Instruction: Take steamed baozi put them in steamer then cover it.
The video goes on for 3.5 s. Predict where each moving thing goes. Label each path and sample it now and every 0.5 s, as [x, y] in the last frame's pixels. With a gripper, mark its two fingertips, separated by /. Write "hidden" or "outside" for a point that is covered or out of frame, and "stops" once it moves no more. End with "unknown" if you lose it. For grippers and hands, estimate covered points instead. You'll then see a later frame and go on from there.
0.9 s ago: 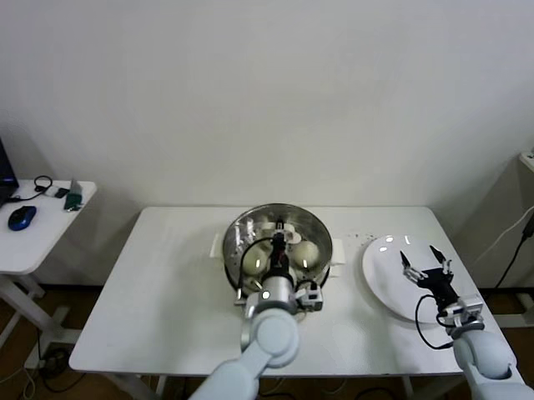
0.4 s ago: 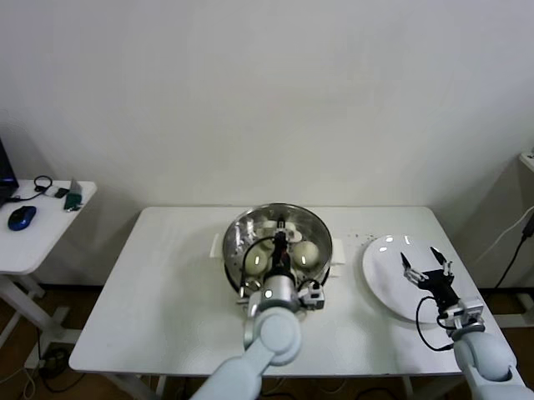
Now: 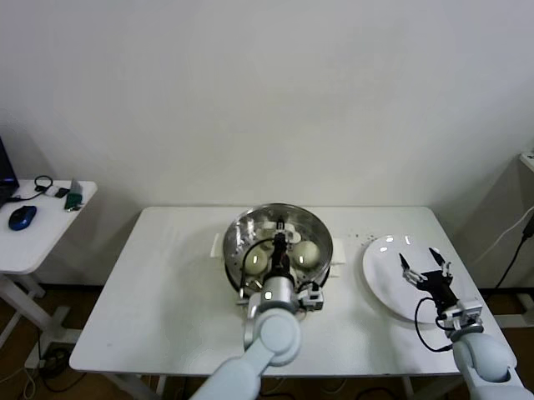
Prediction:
robot's left gripper: [282, 217]/[282, 219] [282, 217]/[282, 220] [282, 211]/[282, 225] [279, 210]/[281, 234] [267, 211]/[273, 236] [238, 213]/[251, 238] [181, 214]/[212, 234] [143, 245]/[183, 252]

